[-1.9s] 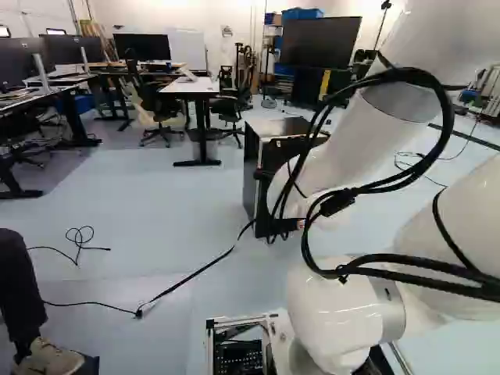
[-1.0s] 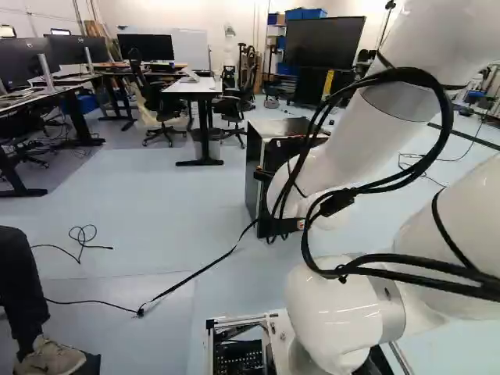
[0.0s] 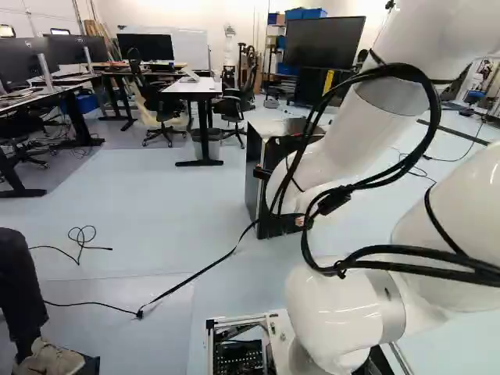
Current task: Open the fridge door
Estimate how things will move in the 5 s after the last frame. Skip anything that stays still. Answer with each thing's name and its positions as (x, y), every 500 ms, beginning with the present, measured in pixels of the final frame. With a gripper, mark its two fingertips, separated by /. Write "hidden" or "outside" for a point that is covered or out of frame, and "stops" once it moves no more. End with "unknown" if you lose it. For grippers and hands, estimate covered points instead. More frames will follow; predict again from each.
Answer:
robot gripper: (283, 164)/(310, 166) (277, 157)/(305, 159) (273, 152)/(299, 154) (270, 146)/(295, 148) (268, 143)/(293, 146) (266, 141)/(290, 144) (264, 139)/(287, 142) (262, 138)/(285, 142) (263, 141)/(285, 144) (264, 144)/(285, 147) (265, 145)/(285, 149)

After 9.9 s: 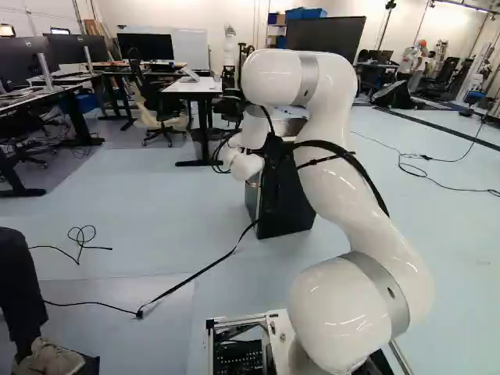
black mini fridge door: (291, 187) (291, 187) (291, 187) (293, 190) (295, 193) (299, 197) (301, 199) (304, 201) (306, 202) (313, 204) (321, 206)
black strap with cord: (200, 273) (200, 273) (200, 273) (201, 272) (202, 271) (203, 270) (204, 270) (205, 269) (207, 269) (210, 269) (215, 272)
robot gripper: (264, 141)/(283, 145) (264, 141)/(282, 145) (265, 142)/(282, 146) (270, 147)/(286, 151) (275, 153)/(291, 158) (283, 161)/(298, 167) (288, 163)/(302, 171) (295, 166)/(307, 175) (304, 169)/(314, 179) (320, 177)/(327, 188) (328, 181)/(334, 193)

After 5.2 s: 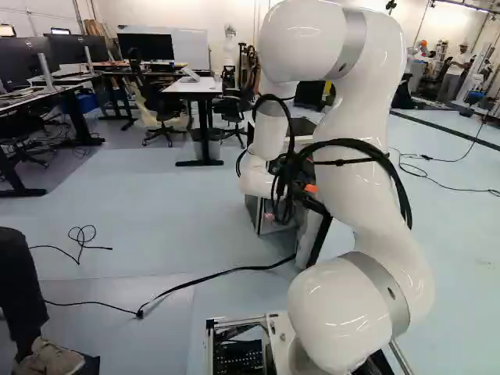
black mini fridge door: (323, 207) (324, 207) (324, 207) (325, 207) (326, 207) (334, 207) (343, 208) (348, 208) stops
black strap with cord: (216, 275) (217, 276) (217, 276) (217, 276) (218, 276) (225, 283) (233, 293) (238, 296) (242, 299) stops
robot gripper: (328, 181)/(334, 193) (323, 176)/(330, 187) (319, 170)/(326, 181) (325, 166)/(331, 177) (333, 165)/(336, 177) (343, 167)/(345, 178) (354, 170)/(355, 180) (362, 168)/(363, 179) (364, 169)/(365, 180) (359, 173)/(359, 184) (353, 177)/(354, 188)

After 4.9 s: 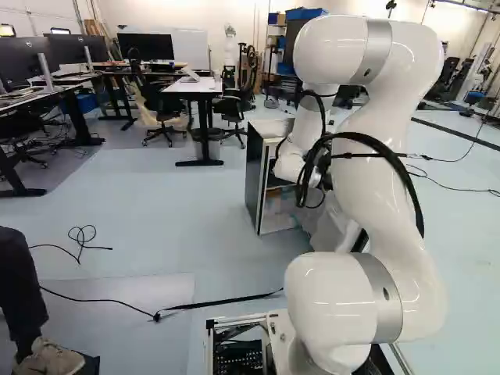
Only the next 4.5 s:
robot gripper: (354, 176)/(355, 187) (348, 180)/(352, 192) (348, 179)/(352, 191) (348, 174)/(354, 187) (344, 166)/(354, 178) (336, 159)/(351, 169) (322, 155)/(342, 164) (310, 154)/(333, 161) (300, 158)/(325, 162) (290, 161)/(316, 164)

